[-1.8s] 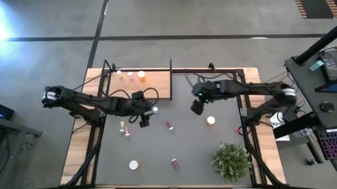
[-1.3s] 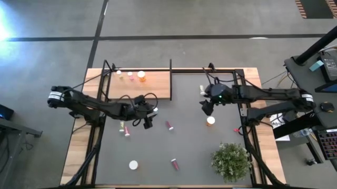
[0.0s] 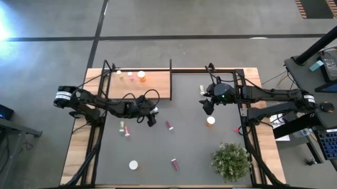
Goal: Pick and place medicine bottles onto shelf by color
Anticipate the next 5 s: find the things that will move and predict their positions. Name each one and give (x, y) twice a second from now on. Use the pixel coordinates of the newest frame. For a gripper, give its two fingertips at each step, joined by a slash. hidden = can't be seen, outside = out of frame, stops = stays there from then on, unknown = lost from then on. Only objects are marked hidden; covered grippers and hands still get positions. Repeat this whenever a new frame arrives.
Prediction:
blue bottle with white cap: (156, 110) (158, 106) (158, 99) (152, 80) (156, 79) stops
robot's left gripper: (156, 107)/(158, 112) (157, 107)/(158, 110) (158, 93)/(160, 95) (151, 77)/(154, 79) (156, 76)/(158, 78) (154, 74)/(156, 76) (154, 74)/(157, 77) (154, 75)/(157, 77) (154, 75)/(157, 77) (154, 74)/(157, 77) (152, 71)/(157, 75)

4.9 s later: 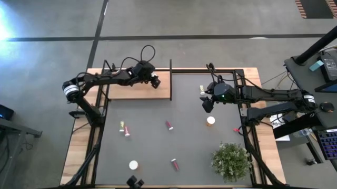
robot's left gripper: (153, 72)/(158, 76) (155, 67)/(160, 72) (153, 91)/(158, 96) (152, 100)/(157, 103) (159, 106)/(163, 110) (160, 112)/(164, 116) (159, 100)/(164, 103) (158, 93)/(163, 95) (158, 95)/(163, 98) stops
robot's right gripper: (200, 98)/(204, 92) (200, 98)/(204, 92) (200, 98)/(204, 92) (201, 96)/(207, 93) (199, 97)/(204, 93) (200, 89)/(199, 82) (199, 88)/(202, 82) (198, 87)/(204, 84) (198, 88)/(203, 85) (199, 88)/(202, 86) (199, 86)/(201, 84)

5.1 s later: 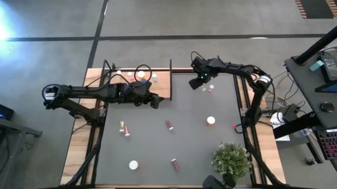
pale yellow bottle with white cap: (203, 87) (200, 57) (191, 39) (176, 42) (171, 45) (170, 47) (170, 47) (171, 46) (169, 63) (166, 79) hidden
robot's left gripper: (158, 95)/(163, 98) (164, 77)/(169, 83) (159, 53)/(168, 61) (163, 48)/(172, 56) (162, 47)/(171, 54) (164, 48)/(170, 53) (165, 49)/(169, 53) (165, 49)/(169, 52) (171, 63)/(174, 66) (157, 80)/(160, 82) (134, 85)/(137, 87)
robot's right gripper: (198, 83)/(201, 81) (196, 48)/(199, 47) (196, 31)/(196, 30) (180, 34)/(179, 33) (176, 38)/(175, 37) (176, 39)/(175, 39) (176, 41)/(174, 40) (179, 47)/(176, 42) (197, 59)/(199, 52) (199, 61)/(204, 55) (194, 63)/(200, 56)

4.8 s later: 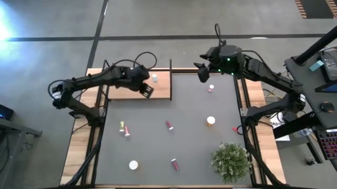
robot's left gripper: (143, 86)/(146, 88) (125, 85)/(129, 87) (125, 84)/(128, 85) (128, 84)/(130, 86) (122, 84)/(123, 87) (121, 80)/(123, 83) stops

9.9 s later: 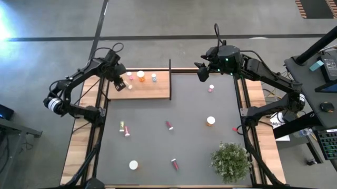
robot's left gripper: (121, 80)/(122, 83) (125, 78)/(125, 83) (128, 81)/(127, 86) (129, 84)/(128, 89) (129, 85)/(128, 89) (129, 85)/(128, 90) (129, 85)/(128, 90) (129, 86)/(128, 89) (133, 83)/(133, 87) stops

